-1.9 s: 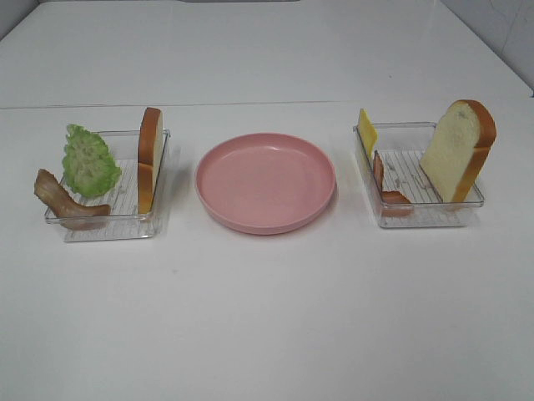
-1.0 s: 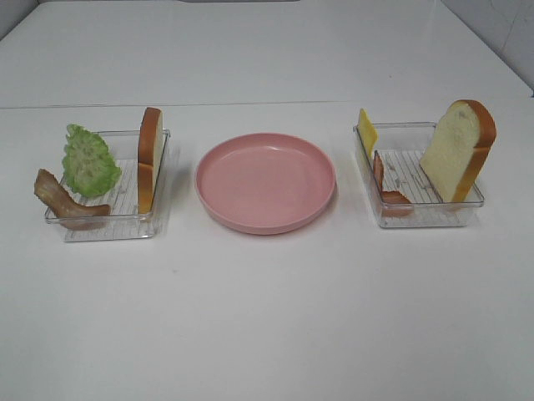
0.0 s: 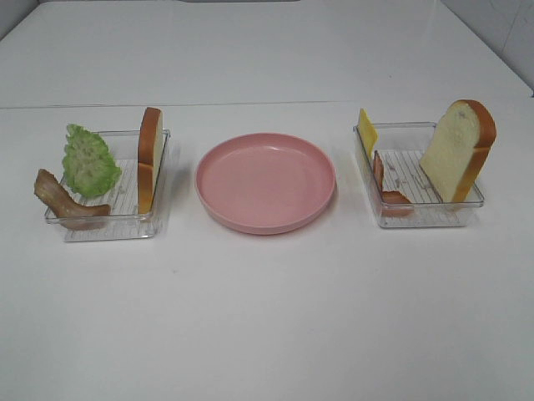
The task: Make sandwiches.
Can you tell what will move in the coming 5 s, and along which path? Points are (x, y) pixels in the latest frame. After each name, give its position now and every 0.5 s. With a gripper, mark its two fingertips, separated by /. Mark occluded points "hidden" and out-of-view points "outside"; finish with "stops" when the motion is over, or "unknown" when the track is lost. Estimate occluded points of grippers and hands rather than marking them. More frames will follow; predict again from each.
slice of white bread: (150, 160) (150, 160) (150, 160) (150, 160) (150, 160) (150, 160) (150, 160) (149, 152) (145, 126) (142, 100) (170, 103)
left gripper: outside outside outside (4, 80)/(28, 74) (32, 96)/(108, 92) (87, 117)/(158, 123) (111, 134)/(175, 141) (123, 132)/(177, 139) (118, 100)/(164, 108) (114, 67)/(152, 77) (140, 73)/(173, 79)

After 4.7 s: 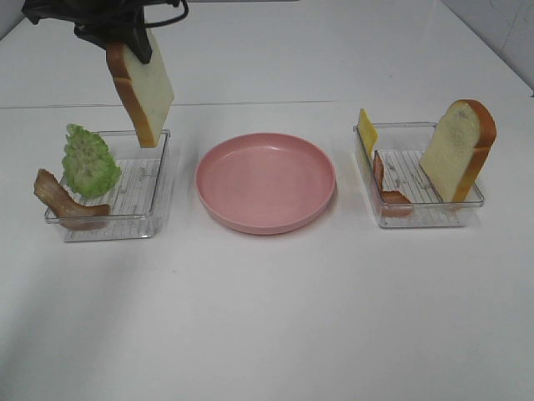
slice of white bread: (140, 88) (195, 116) (251, 145) (275, 161) (278, 170) (269, 172) (264, 177) stops
left gripper: (112, 52)/(146, 63) (165, 92)/(196, 94) (218, 132)/(247, 125) (240, 151)/(271, 139) (242, 157)/(279, 141) (227, 159)/(270, 144) (206, 136)/(257, 129) (183, 93)/(238, 94) (134, 69)/(191, 69) (59, 58)/(121, 54) (38, 94)/(100, 97)

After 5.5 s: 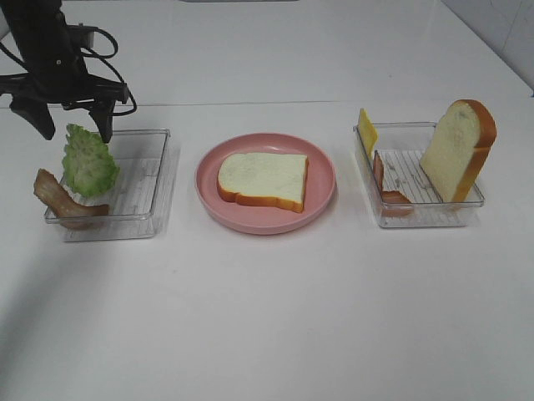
green lettuce leaf: (89, 163) (89, 163) (89, 155) (88, 142) (147, 133) (222, 124) (297, 116) (294, 149) (283, 164) (275, 165) (269, 171)
left gripper: (49, 140)/(107, 143) (61, 149)/(99, 152) (70, 142)/(92, 145) (77, 129)/(87, 132) (139, 121)/(146, 122) (214, 114)/(221, 112) (289, 108)/(295, 102) (286, 140)/(293, 135) (267, 155)/(275, 151) (252, 154)/(268, 145) (231, 151)/(268, 134)

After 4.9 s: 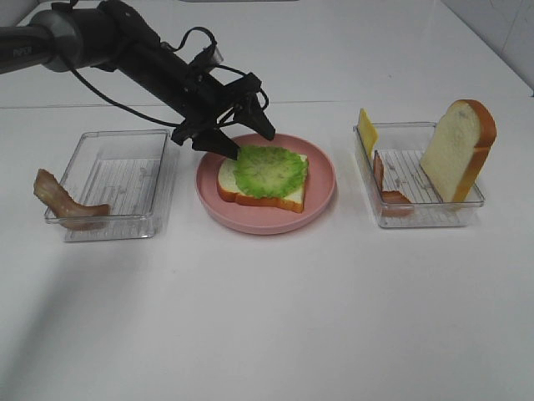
left gripper: (237, 157)/(273, 139) (183, 111)/(227, 103) (116, 70)/(169, 71) (47, 67)/(108, 71) (1, 124)/(55, 126) (8, 169)/(53, 170) (24, 181)/(75, 181) (35, 189)/(87, 190) (40, 193)/(86, 196) (53, 191)/(73, 194) (59, 187)/(69, 191)

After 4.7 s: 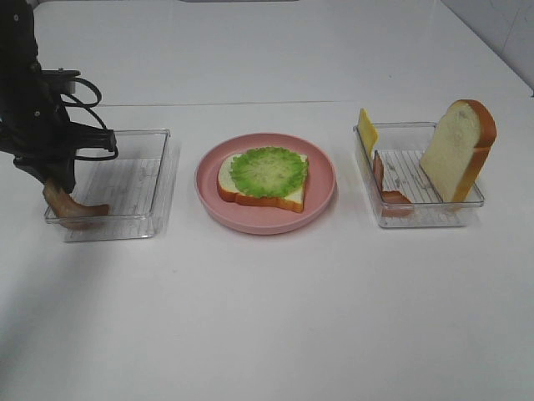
brown bacon strip: (71, 206) (73, 204) (116, 157) (186, 105) (250, 108) (282, 135) (291, 154) (282, 153) (271, 153) (263, 164) (262, 165)
left gripper: (58, 190)/(69, 193) (59, 186)/(69, 190) (109, 141)/(117, 141) (183, 91)/(189, 84) (246, 94)/(252, 86) (278, 122)/(284, 114) (283, 141)/(290, 134) (269, 142)/(276, 135) (255, 144)/(261, 138) (236, 132)/(266, 112) (174, 100)/(213, 85)

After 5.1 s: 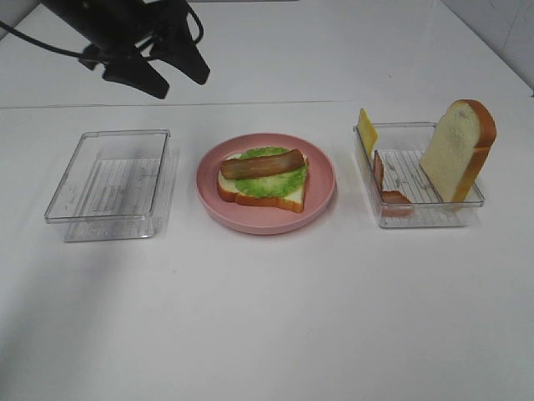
right gripper: outside outside outside outside outside outside (488, 101)/(532, 113) (445, 93)/(501, 103) (376, 125)/(430, 132) (363, 155)/(404, 157) (368, 165)/(398, 164)

